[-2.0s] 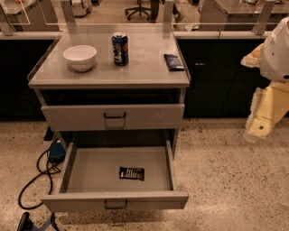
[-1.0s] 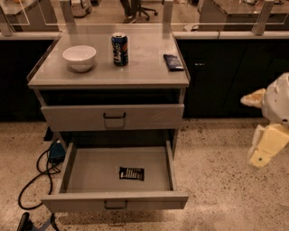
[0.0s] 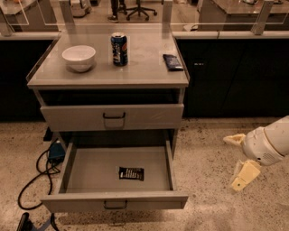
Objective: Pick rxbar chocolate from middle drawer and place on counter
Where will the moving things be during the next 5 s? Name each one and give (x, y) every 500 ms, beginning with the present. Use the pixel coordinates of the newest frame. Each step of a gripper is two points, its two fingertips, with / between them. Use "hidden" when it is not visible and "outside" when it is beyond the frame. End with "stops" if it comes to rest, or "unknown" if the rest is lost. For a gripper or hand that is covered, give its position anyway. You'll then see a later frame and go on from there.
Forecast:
robot gripper with yellow fingers: (233, 190)/(224, 139) (224, 187)/(217, 137) (204, 175)/(205, 130) (191, 166)/(197, 124) (190, 165)/(198, 124) (177, 156)/(193, 119) (168, 157)/(186, 119) (160, 168)/(177, 130) (156, 173)/(173, 135) (155, 174)/(171, 138) (155, 174)/(168, 139)

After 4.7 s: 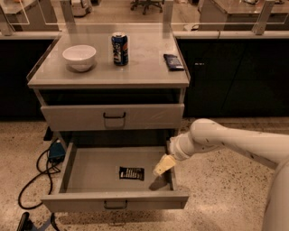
robot gripper with yellow fingers: (154, 174)/(170, 139) (155, 174)/(168, 140) (149, 177)/(161, 143) (138, 182)/(153, 147) (128, 186)/(144, 152) (124, 180)/(144, 149) (121, 172)/(144, 144) (123, 179)/(146, 150) (123, 183)/(145, 153) (122, 185)/(142, 155) (120, 188)/(138, 158)

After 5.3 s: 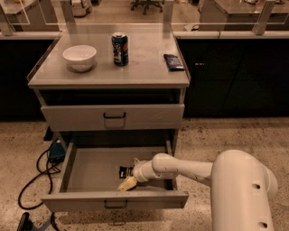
black rxbar chocolate bar: (132, 173) (131, 174) (132, 174) (132, 177) (133, 173) (134, 168) (131, 165) (131, 162) (131, 155) (130, 123) (128, 105)
robot gripper with yellow fingers: (119, 189)/(135, 159) (119, 184)/(134, 160) (122, 176)/(128, 164) (121, 178)/(126, 168) (123, 173)/(127, 162) (125, 165)/(128, 156) (125, 157)/(126, 153) (125, 155)/(126, 150) (124, 148)/(126, 143) (121, 116)/(123, 110) (117, 97)/(120, 91)

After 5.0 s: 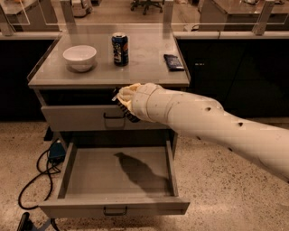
black rxbar chocolate bar: (128, 105) (132, 107) (138, 104) (144, 83) (147, 29) (146, 5) (140, 9) (145, 22) (151, 36) (154, 49) (152, 60)
robot gripper with yellow fingers: (117, 97)/(120, 91) (123, 96)/(126, 91) (132, 92)/(134, 88) (139, 71)/(141, 67) (141, 14)/(144, 9) outside outside outside outside (151, 37)/(153, 34) (144, 50)/(147, 46)

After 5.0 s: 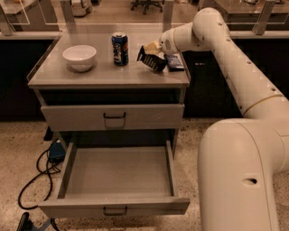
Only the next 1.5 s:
robot gripper with yellow fingers: (144, 50)/(147, 46) (144, 50)/(147, 46) (141, 52)/(148, 45) (138, 54)/(149, 45)

